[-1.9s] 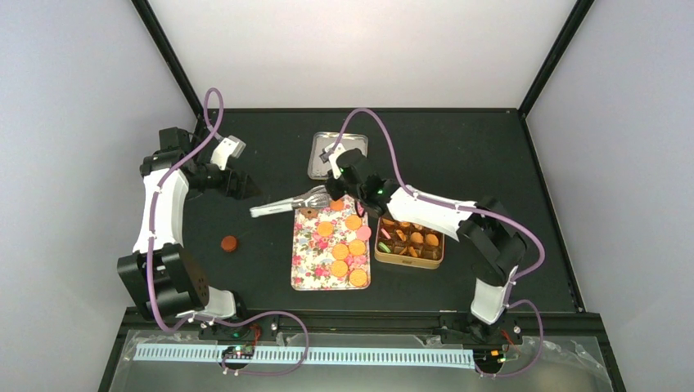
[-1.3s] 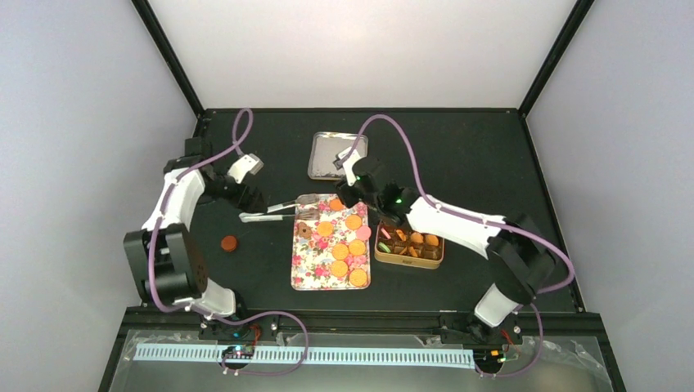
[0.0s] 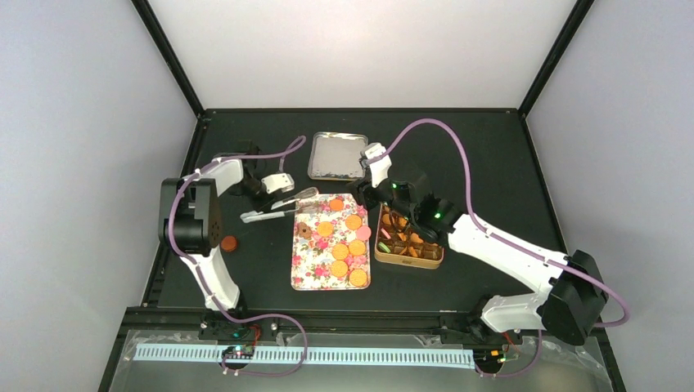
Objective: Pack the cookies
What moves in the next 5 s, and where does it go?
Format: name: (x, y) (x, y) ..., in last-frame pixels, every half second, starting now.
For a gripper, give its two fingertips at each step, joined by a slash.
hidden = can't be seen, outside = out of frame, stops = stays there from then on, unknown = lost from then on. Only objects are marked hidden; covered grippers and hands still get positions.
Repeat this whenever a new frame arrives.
metal tongs with white handles: (282, 207) (291, 207) (310, 213) (313, 212) (315, 207) (324, 204) (334, 178) (325, 147) (309, 139) (300, 142) (305, 156)
left gripper: (272, 204)/(267, 210) (283, 204)/(278, 212) (301, 211)/(298, 218) (307, 211)/(304, 218) (309, 209)/(306, 215) (314, 193)/(311, 204) (299, 189)/(284, 200) (312, 170)/(306, 188) (317, 171)/(313, 189) (320, 177)/(317, 188) (321, 191)/(318, 198)
right gripper: (355, 198)/(368, 209) (350, 202)/(364, 213) (337, 218)/(350, 228) (332, 218)/(343, 226) (332, 218)/(341, 227) (342, 219)/(350, 226) (356, 210)/(362, 218) (343, 174)/(347, 179) (327, 166)/(330, 174) (328, 160)/(324, 177) (338, 159)/(333, 188)

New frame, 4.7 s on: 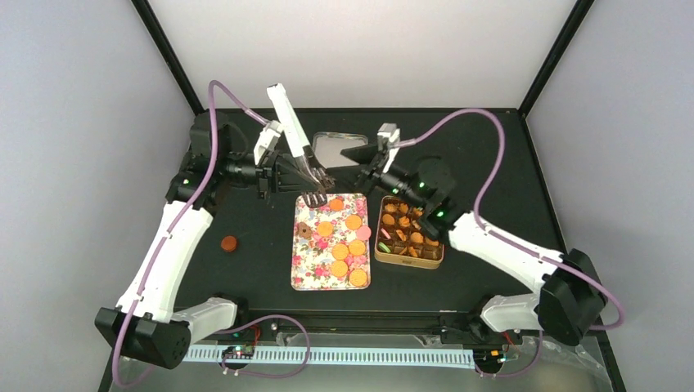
metal tongs with white handles: (298, 145) (311, 165) (323, 185) (329, 194) (329, 194) (329, 193) (333, 191) (343, 183) stops
left gripper: (321, 181)/(319, 188) (321, 200)/(317, 207) (320, 218)/(315, 225) (319, 227)/(313, 233) (317, 228)/(312, 235) (317, 228)/(312, 235) (319, 226)/(313, 234) (307, 208)/(294, 220) (287, 185)/(272, 195) (280, 177)/(267, 185) (279, 175)/(265, 183)
right gripper: (340, 152)/(335, 180) (336, 166)/(331, 196) (331, 180)/(328, 212) (330, 188)/(328, 214) (331, 188)/(329, 210) (332, 189)/(329, 207) (333, 190)/(331, 202) (335, 188)/(336, 196) (336, 187)/(339, 194) (334, 187)/(340, 195) (334, 191)/(341, 200)

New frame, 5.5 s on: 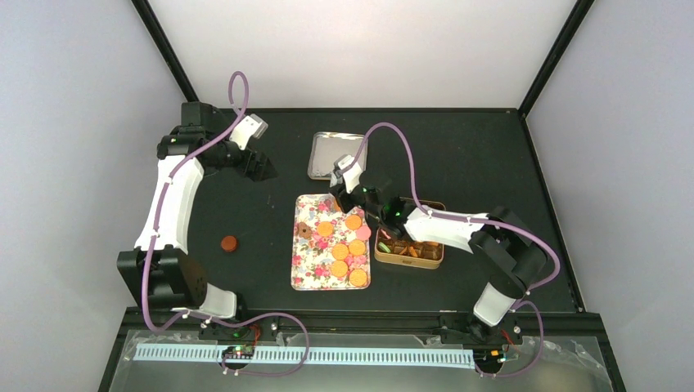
metal tongs with white handles: (344, 185) (342, 186) (341, 187) (340, 186) (342, 186) (345, 184) (374, 196) (403, 207) (433, 219) stops
right gripper: (334, 195)/(343, 205) (334, 198)/(342, 208) (333, 201)/(342, 210) (333, 200)/(342, 210) (333, 200)/(342, 210) (336, 199)/(345, 209) (364, 210)/(372, 220) (393, 220)/(401, 231) (421, 231)/(429, 242) stops

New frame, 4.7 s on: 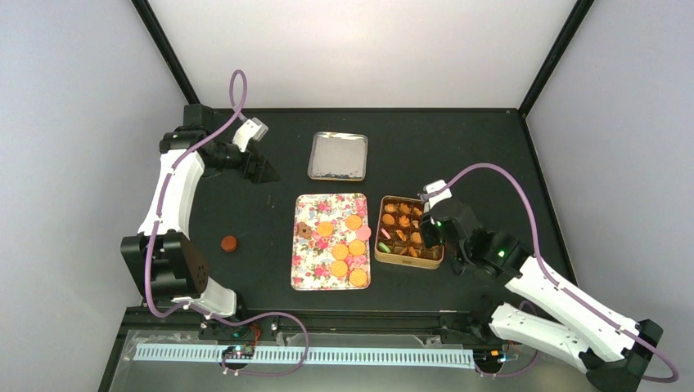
metal tongs with white handles: (435, 220) (430, 216) (425, 212) (422, 213) (425, 214) (428, 215) (431, 217) (431, 218) (430, 219) (430, 219) (393, 206)
right gripper: (423, 233)/(430, 244) (419, 229)/(426, 239) (414, 224)/(422, 235) (412, 225)/(420, 236) (416, 228)/(424, 239) (420, 232)/(427, 242) (424, 235)/(431, 246) (424, 236)/(431, 247) (423, 238)/(431, 249) (423, 238)/(430, 248) (388, 213)/(395, 223)

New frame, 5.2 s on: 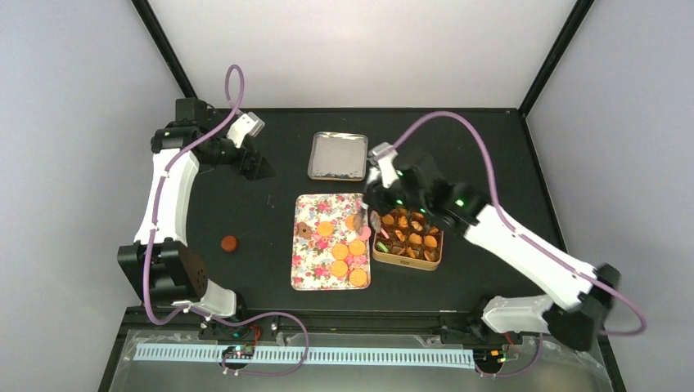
metal tongs with white handles: (370, 199) (317, 203) (304, 202) (302, 201) (300, 199) (299, 197) (294, 195) stops
round orange cookie: (429, 241) (429, 241) (428, 242) (425, 242) (423, 242) (421, 243) (411, 240) (403, 236) stops
floral tray: (331, 241) (331, 241) (329, 241) (328, 241) (326, 241) (325, 241) (316, 240) (309, 239) stops
gold cookie tin: (409, 233) (409, 233) (407, 233) (405, 233) (403, 233) (401, 233) (390, 231) (382, 228) stops
tin lid with bear print and silver underside: (338, 156) (338, 156) (338, 156) (338, 156) (338, 156) (338, 156) (338, 156) (339, 158) (342, 165) (342, 153) (349, 136)
left gripper: (275, 173)/(261, 180) (272, 177)/(258, 183) (281, 175)/(268, 181) (293, 172)/(282, 177) (305, 168)/(295, 173) (317, 165)/(309, 169) (317, 163)/(310, 166) (316, 161)/(310, 163) (318, 156)/(313, 158) (322, 136)/(317, 138) (329, 122)/(324, 126)
right gripper: (365, 198)/(373, 208) (324, 198)/(328, 213) (338, 204)/(341, 219) (366, 211)/(368, 224) (394, 219)/(395, 230) (422, 226)/(423, 235) (416, 218)/(415, 228) (408, 205)/(406, 216) (412, 195)/(408, 208) (412, 184)/(409, 197) (400, 170)/(402, 181)

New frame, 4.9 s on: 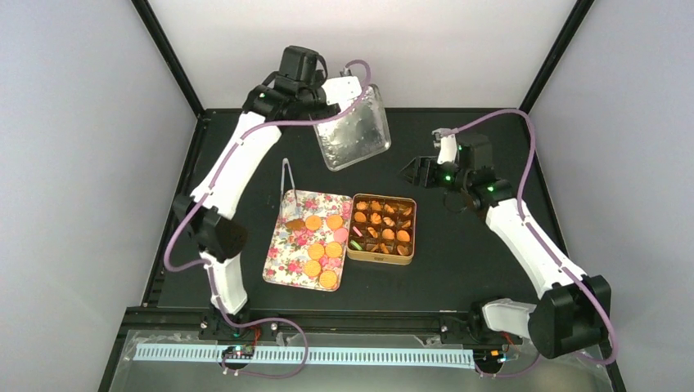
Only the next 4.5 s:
tin lid with bear print and silver underside: (350, 128) (346, 167) (352, 178) (352, 187) (378, 165) (391, 173) (385, 198) (378, 223) (378, 229) (376, 230)
left gripper: (331, 113)/(325, 117) (324, 158)/(321, 163) (328, 170)/(325, 176) (328, 175)/(324, 182) (323, 163)/(307, 177) (317, 165)/(301, 171) (321, 169)/(305, 174) (325, 173)/(309, 177) (337, 186)/(325, 194) (337, 202)/(328, 208)
right gripper: (401, 170)/(402, 180) (396, 168)/(400, 188) (386, 180)/(383, 191) (380, 189)/(380, 194) (399, 174)/(402, 179) (383, 194)/(389, 201) (374, 217)/(381, 221) (366, 240)/(373, 242) (365, 248)/(374, 250) (362, 252)/(373, 254)

